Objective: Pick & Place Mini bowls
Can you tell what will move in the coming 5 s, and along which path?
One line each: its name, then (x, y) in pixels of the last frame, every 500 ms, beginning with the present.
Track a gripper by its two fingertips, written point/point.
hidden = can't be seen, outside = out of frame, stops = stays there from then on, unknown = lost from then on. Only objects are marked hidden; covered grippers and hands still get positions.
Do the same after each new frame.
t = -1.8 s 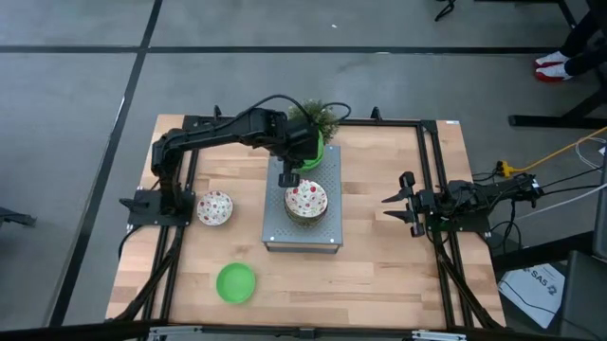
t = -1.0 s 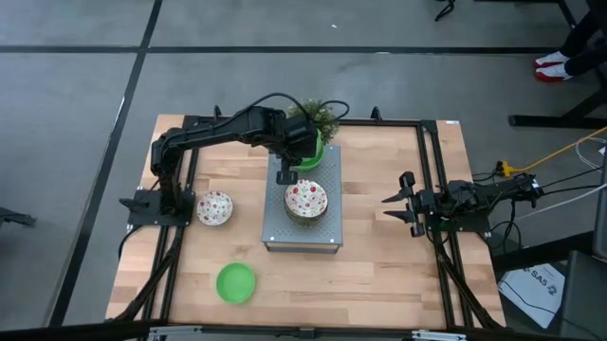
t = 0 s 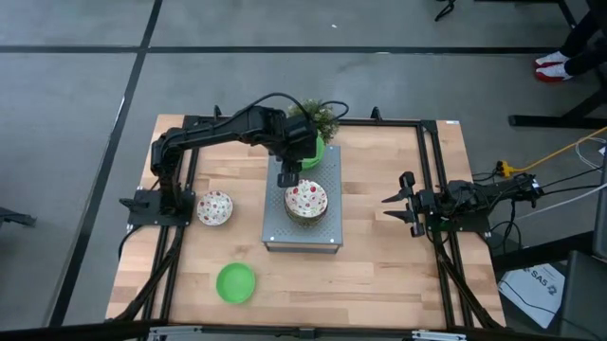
green mini bowl: (235, 283) (235, 283) (235, 283) (235, 283) (235, 283) (235, 283) (235, 283) (235, 283) (235, 283) (232, 282) (226, 273)
robot's left gripper: (302, 160)/(302, 169) (303, 157)/(303, 165) (275, 164)/(275, 173) (246, 188)/(246, 197) (231, 216)/(229, 223) (214, 267)/(208, 272) (210, 293)/(203, 297) (219, 296)/(213, 299) (224, 292)/(220, 294) (218, 297)/(218, 297) (211, 289)/(211, 289)

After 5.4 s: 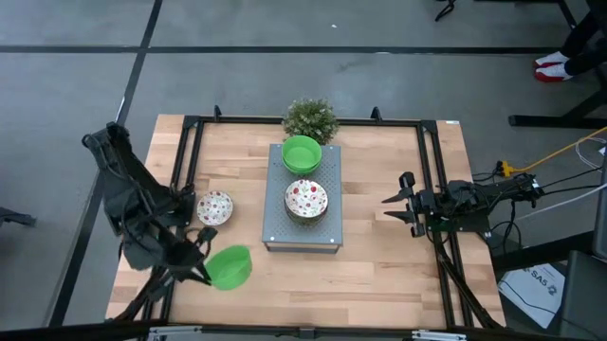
green mini bowl: (229, 267) (252, 223) (276, 182) (304, 148) (307, 135) (304, 135) (303, 141) (301, 146) (300, 148) (301, 153) (302, 154)
robot's left gripper: (212, 284)/(212, 284) (226, 246)/(226, 246) (271, 193)/(271, 194) (305, 160)/(305, 160) (304, 150)/(305, 150) (299, 143)/(299, 144) (296, 154)/(296, 154) (299, 164)/(299, 164) (295, 162)/(295, 163) (296, 156)/(295, 162) (293, 161)/(292, 171)

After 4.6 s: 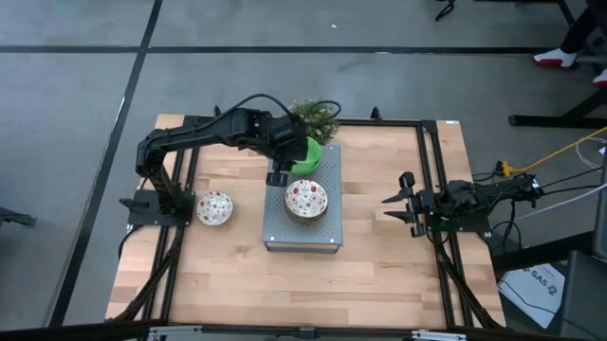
robot's left gripper: (296, 155)/(295, 162) (289, 161)/(287, 171) (289, 156)/(288, 166) (291, 152)/(288, 161) (295, 159)/(294, 165) (297, 165)/(297, 165) (297, 161)/(296, 162) (298, 160)/(296, 167) (293, 156)/(290, 166) (271, 187)/(269, 196) (262, 190)/(260, 201)

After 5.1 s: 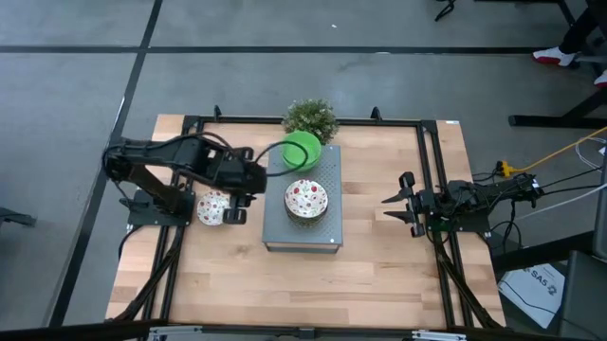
white mini bowl with red pattern: (214, 208) (214, 208) (214, 208) (214, 208) (215, 208) (216, 206) (222, 202) (222, 185) (225, 152) (237, 122) (256, 105)
robot's left gripper: (257, 188)/(256, 198) (234, 199)/(235, 208) (215, 208)/(216, 217) (219, 220)/(220, 228) (219, 221)/(220, 229) (222, 222)/(222, 223) (229, 220)/(229, 220) (231, 200)/(231, 200) (233, 170)/(233, 170) (232, 135)/(232, 135) (263, 119)/(263, 119)

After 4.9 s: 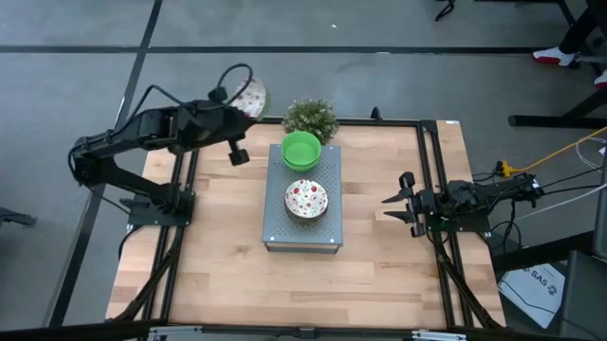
white mini bowl with red pattern: (249, 99) (285, 129) (314, 159) (309, 188) (308, 195) stops
robot's left gripper: (254, 119)/(254, 119) (295, 134)/(295, 135) (304, 178)/(304, 178) (295, 204)/(295, 204) (295, 208)/(294, 209) (297, 202)/(294, 207) (293, 195)/(290, 201) (268, 204)/(266, 209) (230, 196)/(229, 198) (223, 184)/(223, 186) (232, 185)/(231, 187)

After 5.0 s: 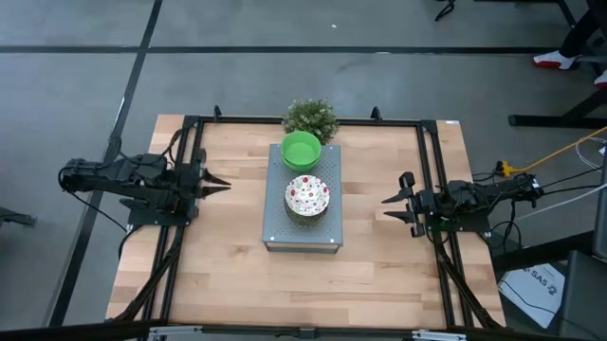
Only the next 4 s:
robot's left gripper: (232, 185)/(231, 187) (238, 187)/(238, 189) (240, 183)/(240, 185) stops

